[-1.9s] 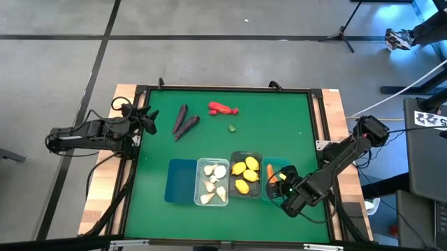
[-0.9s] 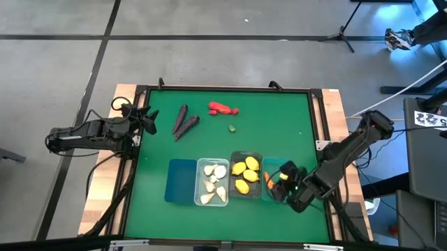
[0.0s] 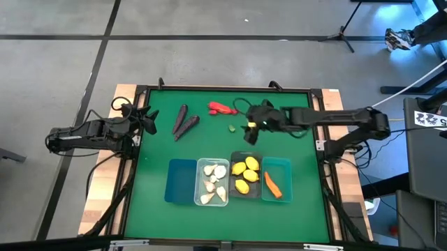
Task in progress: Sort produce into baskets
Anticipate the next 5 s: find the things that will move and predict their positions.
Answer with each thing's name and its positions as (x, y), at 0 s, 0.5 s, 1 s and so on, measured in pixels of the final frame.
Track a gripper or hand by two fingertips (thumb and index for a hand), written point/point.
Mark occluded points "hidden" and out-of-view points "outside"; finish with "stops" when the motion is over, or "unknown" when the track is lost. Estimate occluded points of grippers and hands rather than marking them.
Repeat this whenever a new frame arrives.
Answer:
small green pepper: (232, 128) hidden hidden hidden hidden hidden hidden hidden hidden hidden (283, 175)
robot's right gripper: (242, 126)/(248, 115) (230, 125)/(236, 115) (229, 129)/(236, 119) (227, 130)/(234, 120) (230, 129)/(234, 123) (232, 123)/(233, 121) (250, 129)/(251, 127) (272, 155)/(273, 153) (278, 172)/(280, 168) (274, 168)/(278, 161) (259, 136)/(263, 129)

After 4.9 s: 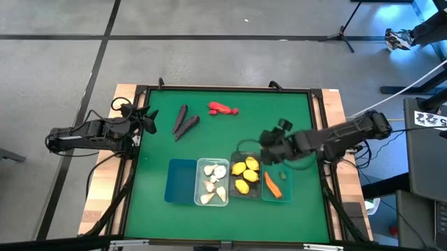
robot's right gripper: (265, 141)/(269, 134) (249, 124)/(249, 116) (244, 104)/(246, 97) (236, 114)/(239, 104) (233, 113)/(238, 101) (233, 115)/(239, 104) (234, 114)/(238, 105) (236, 112)/(238, 108) (241, 120)/(242, 116) (260, 151)/(259, 147) (275, 177)/(275, 171)

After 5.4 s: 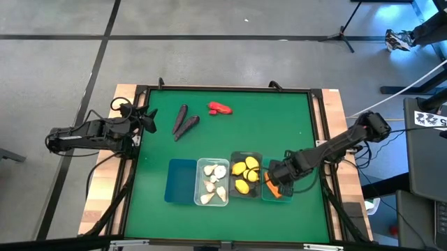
robot's left gripper: (150, 106)/(157, 110) (150, 106)/(157, 110) (150, 106)/(157, 110) (150, 106)/(157, 110) (150, 106)/(157, 110) (150, 106)/(157, 110) (150, 106)/(157, 109) (150, 106)/(157, 109) (167, 106)/(173, 113) (190, 96)/(197, 102) (212, 97)/(216, 104)
robot's right gripper: (282, 180)/(283, 174) (275, 183)/(277, 170) (236, 141)/(238, 127) (212, 122)/(216, 109) (205, 108)/(211, 98) (213, 110)/(218, 99) (226, 111)/(229, 100) (226, 115)/(229, 106) (229, 115)/(231, 105) (249, 106)/(251, 95) (267, 102)/(270, 90)

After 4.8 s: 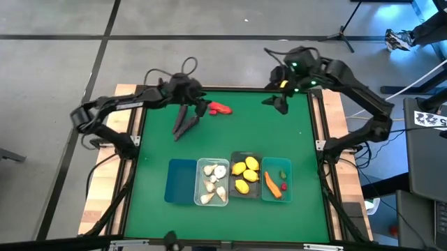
small red pepper: (213, 112) hidden hidden (213, 112) (214, 112) (217, 113) (232, 115) (254, 134) (267, 151) (271, 161) (267, 166)
robot's left gripper: (206, 95)/(211, 102) (212, 103)/(216, 110) (212, 109)/(215, 117) (214, 111)/(216, 119) (214, 113)/(215, 117) (215, 115)/(216, 117) (227, 113)/(228, 115) (254, 138)/(254, 141) (268, 149)/(268, 151) (273, 163)/(273, 166) (274, 161)/(272, 171)
robot's right gripper: (261, 102)/(264, 90) (271, 106)/(274, 94) (273, 108)/(275, 96) (276, 111)/(278, 99) (276, 111)/(278, 100) (280, 121)/(279, 110) (295, 141)/(288, 128) (290, 140)/(290, 128) (292, 144)/(290, 134) stops

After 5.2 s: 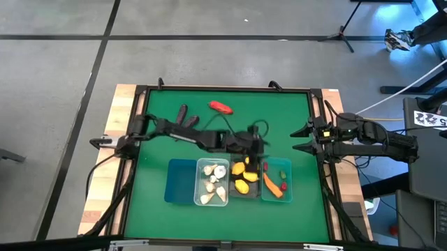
large red pepper: (221, 107) (221, 107) (221, 107) (221, 107) (221, 107) (225, 104) (227, 104) (227, 105) (228, 104) (230, 103) (242, 103)
hand on the left: outside (183, 248)/(180, 238) (170, 248)/(165, 238) (171, 245)/(166, 234) (173, 243)/(167, 232) (175, 243)/(168, 232) (176, 245)/(170, 234) (187, 241)/(189, 227) (185, 243)/(183, 231) (183, 246)/(177, 235) outside
robot's left gripper: (271, 147)/(270, 157) (229, 96)/(230, 106) (209, 94)/(211, 102) (209, 101)/(210, 109) (210, 102)/(211, 107) (213, 105)/(213, 105) (214, 103)/(215, 104) (216, 102)/(217, 110) (217, 105)/(218, 110) (219, 105)/(219, 106) (222, 103)/(222, 103)

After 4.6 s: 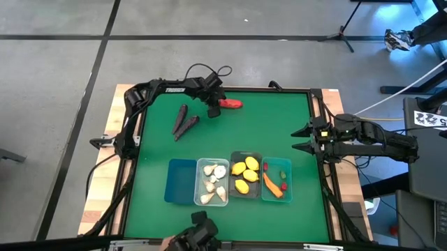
large red pepper: (230, 103) (246, 103) (261, 103) (268, 103) (270, 103) (271, 101) (272, 99) (274, 103) (280, 124) (283, 150) (278, 169)
robot's left gripper: (219, 105)/(219, 105) (224, 102)/(224, 102) (251, 99)/(251, 99) (258, 107)/(258, 108) (259, 106)/(259, 107) (259, 105)/(259, 106) (259, 105)/(259, 106) (252, 106)/(252, 112) (232, 109)/(233, 119) (212, 109)/(212, 120) (193, 110)/(194, 121)
robot's right gripper: (292, 146)/(291, 136) (289, 134)/(292, 123) (283, 118)/(287, 104) (268, 119)/(272, 103) (266, 109)/(272, 94) (265, 102)/(273, 87) (267, 99)/(270, 92) (268, 98)/(272, 91) (275, 112)/(277, 107) (281, 157)/(280, 153) (273, 170)/(274, 166)

